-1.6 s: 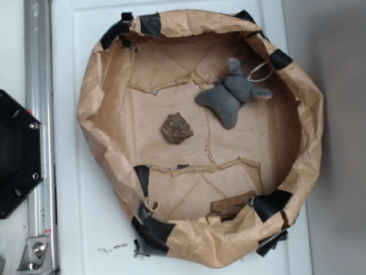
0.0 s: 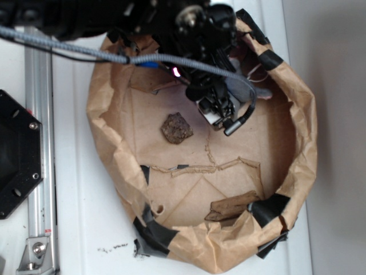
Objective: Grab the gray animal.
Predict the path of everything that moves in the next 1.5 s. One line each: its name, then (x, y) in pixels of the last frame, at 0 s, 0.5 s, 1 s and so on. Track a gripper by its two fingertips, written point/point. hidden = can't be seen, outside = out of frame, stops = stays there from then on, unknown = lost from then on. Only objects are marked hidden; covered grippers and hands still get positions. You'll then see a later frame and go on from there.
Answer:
gray plush animal: (231, 95) (231, 95) (232, 107) (207, 109)
robot's right gripper: (181, 65)/(215, 103) (203, 66)/(238, 102) (233, 91)/(258, 127) (211, 99)/(228, 138)

